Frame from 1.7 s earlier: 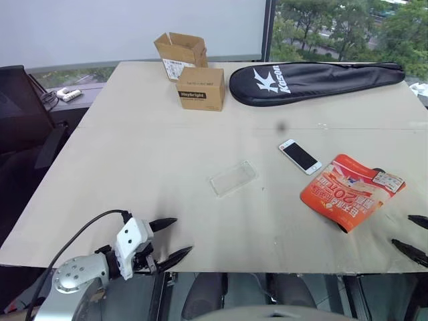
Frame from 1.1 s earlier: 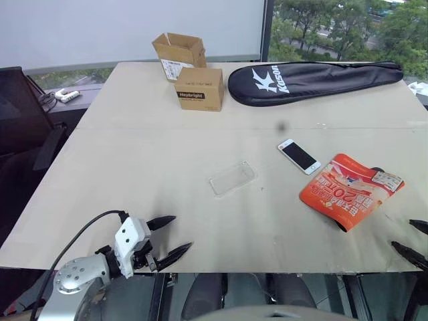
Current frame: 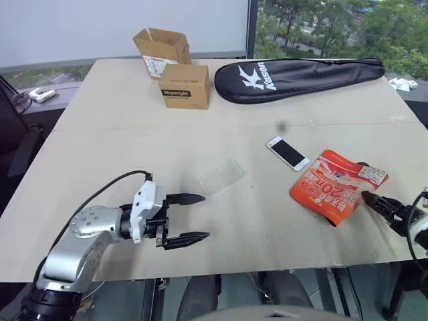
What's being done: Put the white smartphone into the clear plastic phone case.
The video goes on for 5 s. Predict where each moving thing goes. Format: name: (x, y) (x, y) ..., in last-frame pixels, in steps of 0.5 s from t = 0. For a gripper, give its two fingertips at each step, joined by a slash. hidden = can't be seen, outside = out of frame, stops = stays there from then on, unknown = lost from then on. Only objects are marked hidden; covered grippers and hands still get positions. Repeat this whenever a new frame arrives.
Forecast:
white smartphone: (288, 154) (288, 154) (287, 154) (286, 152) (287, 146) (289, 147) (292, 147) (292, 147) (294, 148) stops
clear plastic phone case: (222, 178) (222, 178) (221, 178) (222, 178) (223, 179) (226, 179) (230, 178) (232, 176) (234, 173) (245, 175) (264, 181)
orange printed mouse pad: (337, 187) (332, 185) (329, 184) (337, 165) (371, 94) (381, 116) (387, 127) (387, 129) (389, 131) (391, 132) (392, 132)
left gripper: (205, 199)/(210, 234) (208, 197)/(212, 233) (210, 197)/(213, 232) (209, 192)/(215, 226) (211, 169)/(222, 198) (204, 172)/(220, 196) (211, 175)/(227, 197) (221, 171)/(234, 190) (223, 171)/(232, 184) (234, 172)/(239, 185) (250, 173)/(252, 188)
right gripper: (362, 192)/(366, 199) (352, 189)/(355, 194) (347, 186)/(349, 190) (355, 164)/(357, 168) (379, 86)/(380, 91) (358, 122)/(365, 117) (324, 183)/(339, 160) (307, 217)/(320, 191) (306, 219)/(320, 192) (307, 219)/(322, 192) (312, 215)/(329, 189)

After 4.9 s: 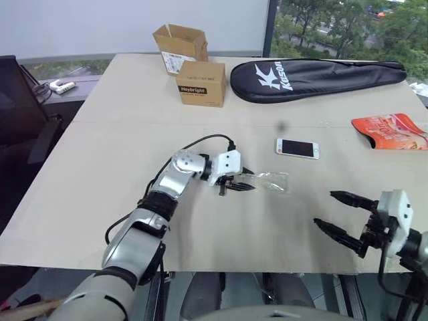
white smartphone: (298, 148) (296, 148) (294, 147) (290, 146) (287, 147) (285, 147) (284, 148) (286, 149) (286, 154) (283, 167) (279, 180)
orange printed mouse pad: (393, 132) (391, 131) (389, 130) (385, 126) (385, 126) (384, 126) (384, 127) (384, 130) (386, 130) stops
left gripper: (255, 174)/(255, 188) (232, 167)/(237, 186) (209, 161)/(218, 184) (183, 156)/(197, 183) (184, 161)/(198, 188) (184, 166)/(198, 194) (188, 164)/(203, 192) (192, 157)/(207, 184) (204, 153)/(217, 176) (233, 154)/(239, 165) (261, 160)/(261, 164)
right gripper: (313, 219)/(330, 193) (308, 198)/(324, 174) (302, 178)/(318, 156) (295, 150)/(308, 132) (291, 155)/(302, 137) (287, 159)/(297, 142) (285, 162)/(295, 144) (286, 161)/(296, 145) (288, 167)/(295, 150) (288, 180)/(291, 159) (287, 193)/(286, 169)

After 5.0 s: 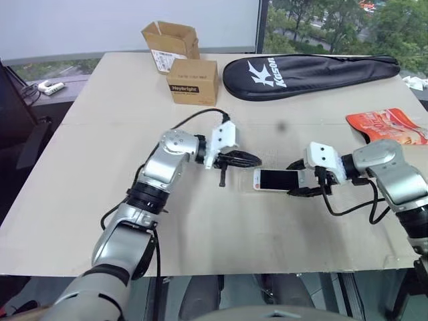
white smartphone: (279, 180) (277, 180) (276, 179) (277, 179) (275, 179) (277, 179) (275, 181) (273, 180) (273, 180) (272, 181) (270, 182)
clear plastic phone case: (265, 182) (266, 182) (266, 182) (267, 182) (265, 181) (267, 181) (274, 183) (272, 182) stops
left gripper: (261, 160)/(261, 164) (263, 173)/(263, 176) (265, 182)/(265, 185) (269, 182)/(269, 185) (266, 174)/(266, 177) (237, 176)/(237, 178) (249, 179)/(249, 181) (243, 173)/(243, 175) (253, 170)/(253, 172) (265, 176)/(265, 178) (263, 180)/(263, 183)
right gripper: (287, 193)/(286, 169) (284, 192)/(283, 170) (281, 189)/(281, 169) (281, 176)/(282, 155) (306, 175)/(307, 172) (306, 179)/(306, 176) (297, 182)/(297, 179) (309, 173)/(309, 171) (307, 164)/(308, 162) (293, 171)/(295, 168) (291, 179)/(292, 176)

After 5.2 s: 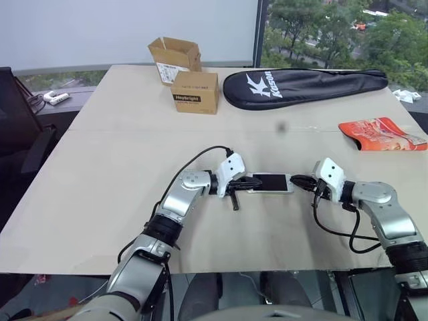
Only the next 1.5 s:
right gripper: (290, 180)/(291, 177) (286, 187)/(287, 185) (282, 195)/(283, 192) (279, 197)/(280, 195)

